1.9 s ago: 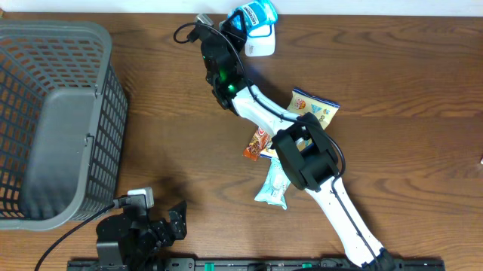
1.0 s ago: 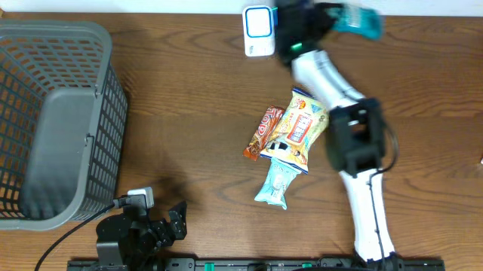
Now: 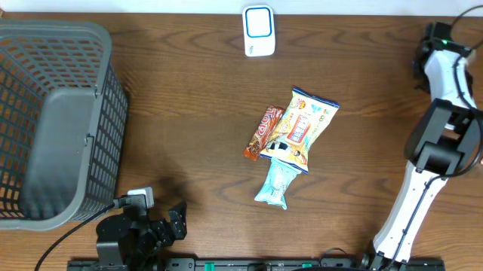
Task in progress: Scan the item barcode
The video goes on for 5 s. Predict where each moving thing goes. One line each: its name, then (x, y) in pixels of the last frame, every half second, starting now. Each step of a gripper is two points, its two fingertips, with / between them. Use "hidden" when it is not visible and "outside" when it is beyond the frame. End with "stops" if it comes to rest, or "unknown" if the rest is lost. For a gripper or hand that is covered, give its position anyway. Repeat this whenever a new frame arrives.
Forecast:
red candy bar: (263, 132) (263, 132) (263, 132) (263, 132) (263, 132) (261, 132) (261, 132) (256, 131) (248, 126) (240, 121) (267, 112)
robot's right gripper: (454, 91)/(474, 96) (434, 92)/(468, 105) (359, 57)/(390, 82) (260, 108)/(296, 117) (241, 137)/(272, 118) (246, 159)/(269, 134) (231, 142)/(259, 139) (244, 142)/(247, 142) (233, 144)/(233, 144) (239, 123)/(239, 123) (268, 120)/(268, 120)

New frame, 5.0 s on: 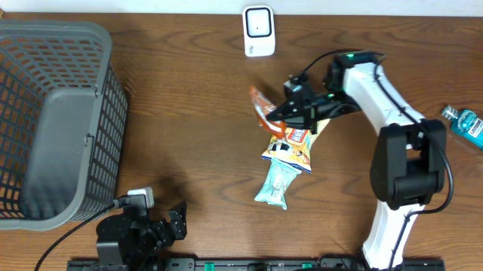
red candy bar: (267, 112) (270, 121) (269, 123) (284, 138) (276, 119) (297, 109) (293, 153) (290, 179) (299, 157) (298, 102) (273, 55)
robot's right gripper: (268, 120)/(268, 120) (272, 134)/(272, 134) (272, 136)/(272, 136) (283, 147)/(283, 147) (274, 120)/(274, 120) (292, 115)/(292, 115) (291, 177)/(291, 177) (287, 188)/(287, 188) (297, 165)/(297, 165) (298, 107)/(298, 107) (269, 61)/(269, 61)

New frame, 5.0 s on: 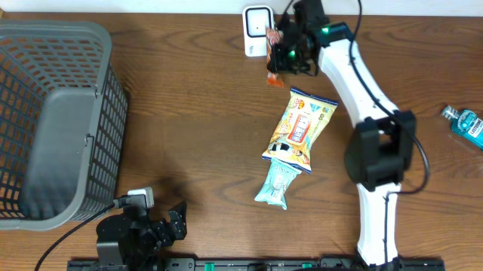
red candy bar: (274, 56) (267, 39) (270, 63) (367, 73) (425, 123) (439, 143) (433, 163) stops
robot's right gripper: (270, 64)/(270, 64) (261, 43)/(261, 43) (265, 75)/(265, 75) (388, 68)/(388, 68) (434, 127)/(434, 127) (437, 144)/(436, 146) (436, 131)/(442, 158) (366, 83)/(393, 114) (282, 91)/(317, 107) (283, 95)/(314, 110) (269, 117)/(298, 127)

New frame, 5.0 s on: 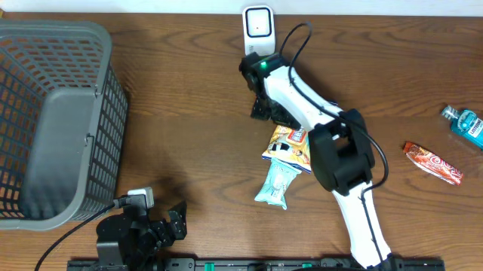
yellow snack bag: (300, 129) (308, 143) (288, 130) (247, 115) (257, 119) (267, 123) (274, 127) (277, 140) stops
light teal packet: (277, 184) (277, 195) (273, 193) (272, 193) (272, 193) (272, 193) (272, 193) (273, 201) stops
robot's right gripper: (269, 119)/(298, 128) (298, 156)/(298, 156) (269, 135)/(269, 135) (243, 125)/(243, 125) (247, 133)/(247, 133) (265, 134)/(265, 134) (285, 135)/(285, 135) (294, 146)/(313, 150) (289, 141)/(312, 148) (260, 122)/(296, 119) (249, 149)/(255, 148)

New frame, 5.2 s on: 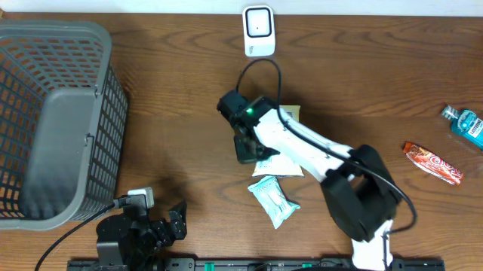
yellow snack bag: (277, 140) (287, 135) (291, 129) (291, 129) (289, 121) (289, 117) (288, 117) (285, 116) (318, 100) (318, 112) (319, 91)
robot's right gripper: (259, 158)/(259, 158) (305, 157)/(305, 157) (331, 138)/(331, 138) (309, 160)/(309, 160) (337, 130)/(338, 131) (308, 110)/(325, 139) (296, 97)/(311, 123) (302, 112)/(302, 112) (334, 81)/(334, 81) (328, 102)/(328, 102) (327, 103)/(327, 103)

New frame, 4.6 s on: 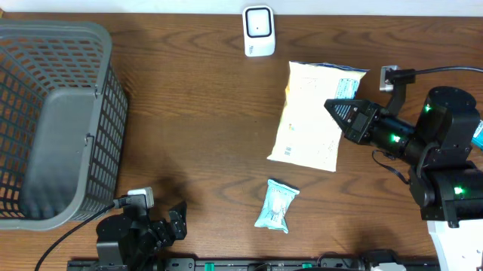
yellow snack bag: (316, 116) (320, 84) (323, 53) (303, 31) (277, 15) (245, 27) (240, 23) (253, 23) (305, 36) (403, 74) (430, 89)
robot's right gripper: (327, 103)/(327, 103) (328, 100)/(328, 100) (327, 43)/(327, 43) (296, 5)/(296, 5) outside (221, 34)/(221, 34) (226, 23)/(226, 23) (241, 23)/(241, 23) (288, 26)/(288, 26) (417, 64)/(417, 64) (440, 69)/(479, 78)

